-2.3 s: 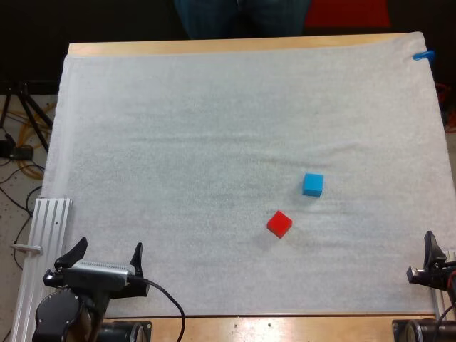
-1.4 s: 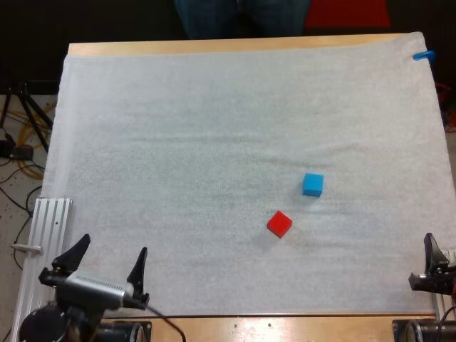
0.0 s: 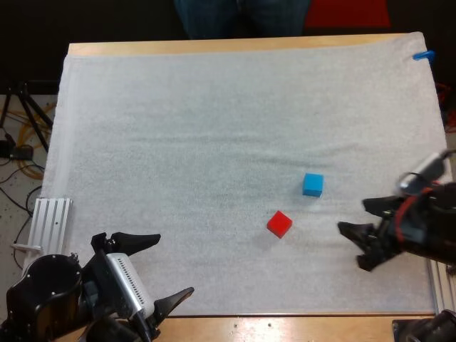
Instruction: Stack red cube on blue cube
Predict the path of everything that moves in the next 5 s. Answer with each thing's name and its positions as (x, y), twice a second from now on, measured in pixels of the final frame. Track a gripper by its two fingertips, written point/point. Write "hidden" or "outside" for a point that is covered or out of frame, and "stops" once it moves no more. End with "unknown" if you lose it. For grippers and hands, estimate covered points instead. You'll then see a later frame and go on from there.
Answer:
red cube: (279, 224) (279, 224) hidden hidden hidden (284, 188) hidden (316, 175) stops
robot's right gripper: (342, 225)/(362, 197) (284, 224)/(301, 190) (273, 226)/(289, 196) (273, 234)/(287, 206) (276, 230)/(284, 214) (273, 208)/(283, 191) (313, 172)/(327, 158) (314, 176)/(328, 165) (310, 182)/(324, 171) (305, 185)/(328, 167) (305, 165)/(331, 144)

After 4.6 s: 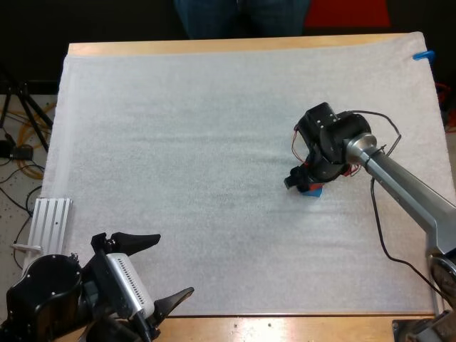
robot's left gripper: (158, 242)/(188, 288) (160, 235)/(191, 280) (170, 155)/(212, 183) (69, 126)/(120, 130) (78, 158)/(132, 169) (50, 220)/(114, 232) (56, 270)/(116, 275) (66, 262)/(122, 267) (90, 245)/(141, 253) (96, 242)/(145, 250) (97, 235)/(146, 244)
robot's right gripper: (304, 185)/(328, 166) (306, 162)/(332, 140) (346, 136)/(379, 120) (425, 109)/outside (443, 121)/outside (451, 199)/outside outside (442, 237)/outside (417, 234)/outside (411, 240)/outside (411, 240)/outside

